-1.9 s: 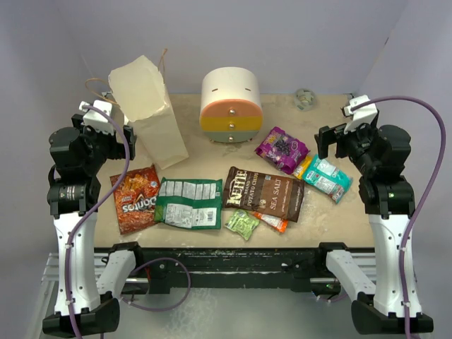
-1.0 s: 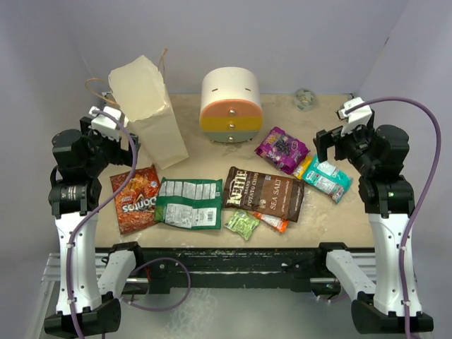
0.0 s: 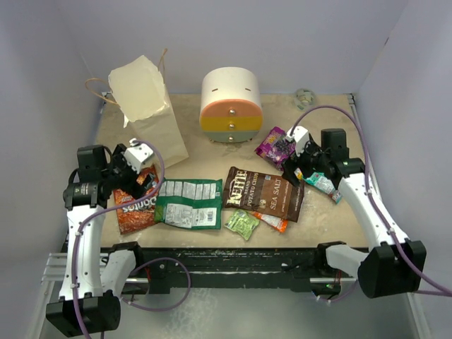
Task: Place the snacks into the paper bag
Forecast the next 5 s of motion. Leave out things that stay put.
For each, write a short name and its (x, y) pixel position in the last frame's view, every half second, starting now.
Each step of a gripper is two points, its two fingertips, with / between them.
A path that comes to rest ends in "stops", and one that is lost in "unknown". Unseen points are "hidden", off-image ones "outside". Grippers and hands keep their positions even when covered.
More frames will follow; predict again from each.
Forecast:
purple snack pouch: (282, 150) (282, 150) (282, 150) (281, 149) (278, 151) (275, 154) stops
robot's left gripper: (133, 166)/(152, 185) (135, 163)/(154, 181) (140, 162)/(158, 181) (145, 161)/(162, 180) (149, 161)/(164, 181) (152, 166)/(165, 187) (188, 172)/(200, 192) (208, 183)/(225, 200) (210, 191)/(226, 206) (208, 197)/(220, 209) (216, 194)/(216, 194)
robot's right gripper: (283, 175)/(299, 157) (282, 163)/(297, 147) (285, 165)/(296, 149) (289, 161)/(292, 156) (288, 155)/(289, 154) (277, 169)/(283, 160) (288, 163)/(301, 153) (305, 160)/(319, 151) stops

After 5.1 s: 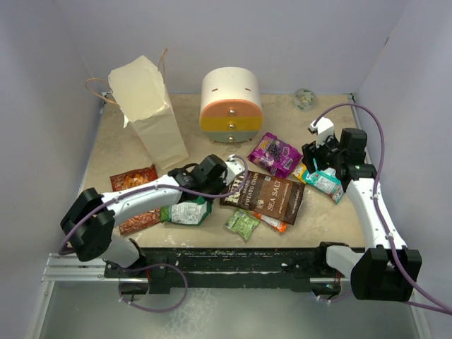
dark green chip bag: (186, 199) (203, 171) (203, 131) (181, 82) (147, 48) (113, 48) (131, 54) (131, 58) (134, 64) (143, 76) (150, 89)
robot's left gripper: (215, 192)/(215, 192) (208, 162)/(208, 162) (198, 118)/(198, 118) (166, 45)/(166, 45) outside (103, 1)/(103, 1) (114, 16)/(114, 16) (119, 28)/(119, 28) (120, 27)/(120, 27) (141, 44)/(141, 44) (156, 55)/(156, 55)

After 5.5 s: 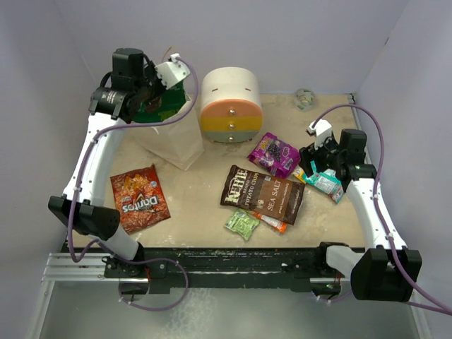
dark green chip bag: (157, 102) (154, 114) (151, 117) (155, 121) stops
robot's left gripper: (154, 83)/(154, 83) (155, 90)/(155, 90) (147, 91)/(147, 91) (151, 98)/(151, 99) (143, 75)/(147, 94) (118, 61)/(139, 88) (138, 124)/(157, 147) (172, 164)/(181, 188) (205, 176)/(214, 195) (215, 191)/(222, 201) (219, 200)/(223, 206)
robot's right gripper: (300, 163)/(317, 151) (299, 163)/(316, 151) (299, 163)/(316, 151) (298, 164)/(316, 152) (298, 164)/(315, 152) (280, 180)/(292, 166) (260, 189)/(267, 172) (251, 189)/(256, 174) (250, 187)/(255, 172) (279, 175)/(290, 159) (280, 173)/(292, 158)

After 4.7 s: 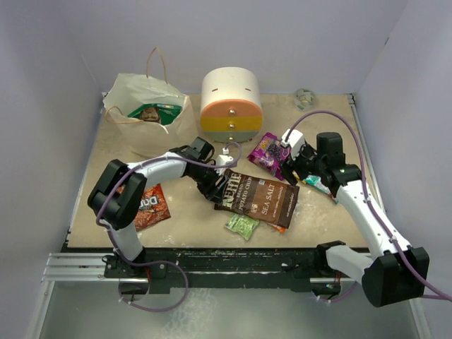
brown Kettle chip bag: (257, 198) (257, 198) (253, 193) (234, 186) (204, 196) (195, 199) stops
robot's left gripper: (216, 196)/(222, 204) (222, 202)/(224, 205) (222, 197)/(222, 197) (209, 172)/(209, 172) (195, 162)/(195, 162) (198, 171)/(198, 171) (209, 172)/(209, 172) (211, 170)/(211, 170) (208, 169)/(208, 169) (208, 170)/(208, 170) (205, 172)/(205, 172)
robot's right gripper: (280, 173)/(292, 158) (280, 173)/(292, 158) (280, 173)/(292, 157) (281, 172)/(293, 156) (282, 171)/(294, 156) (275, 174)/(286, 158) (235, 175)/(238, 156) (229, 181)/(229, 165) (238, 171)/(240, 151) (230, 187)/(231, 171) (229, 179)/(229, 179)

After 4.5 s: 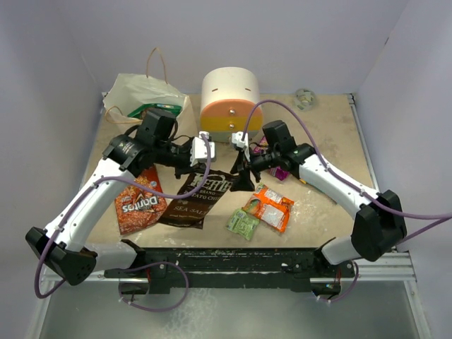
brown Kettle chip bag: (196, 197) (197, 198) (208, 193) (208, 193) (202, 176) (184, 138) (172, 100) (163, 71) (146, 56) (143, 66) (153, 88)
robot's left gripper: (208, 170)/(208, 170) (205, 172)/(205, 172) (210, 166)/(210, 186) (211, 177)/(211, 177) (201, 162)/(201, 162) (180, 110)/(180, 110) (159, 63)/(159, 63) (161, 29)/(161, 29) (128, 16)/(128, 16) (137, 26)/(137, 26) (146, 60)/(146, 60)
robot's right gripper: (230, 189)/(230, 173) (229, 179)/(229, 179) (236, 174)/(236, 173) (238, 177)/(239, 172) (262, 175)/(269, 153) (277, 177)/(288, 158) (278, 176)/(290, 158) (280, 176)/(292, 158) stops

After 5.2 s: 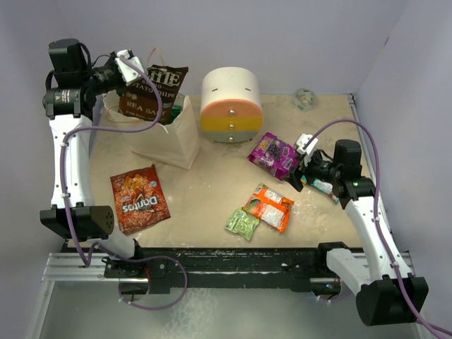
brown Kettle chip bag: (153, 95) (152, 106) (152, 115) (158, 117) (154, 124) (148, 128) stops
robot's left gripper: (145, 69)/(145, 69) (145, 85)/(145, 85) (147, 97)/(147, 97) (154, 96)/(154, 96) (154, 103)/(155, 104) (149, 93)/(152, 106) (127, 72)/(144, 101) (125, 118)/(147, 141) (132, 142)/(152, 164) (140, 142)/(157, 165) (162, 152)/(173, 177)
robot's right gripper: (282, 176)/(295, 157) (282, 176)/(295, 157) (282, 176)/(295, 157) (282, 176)/(295, 157) (282, 176)/(295, 157) (282, 177)/(295, 158) (288, 172)/(303, 156) (290, 190)/(302, 172) (275, 202)/(281, 186) (270, 207)/(273, 196) (271, 198)/(271, 197)

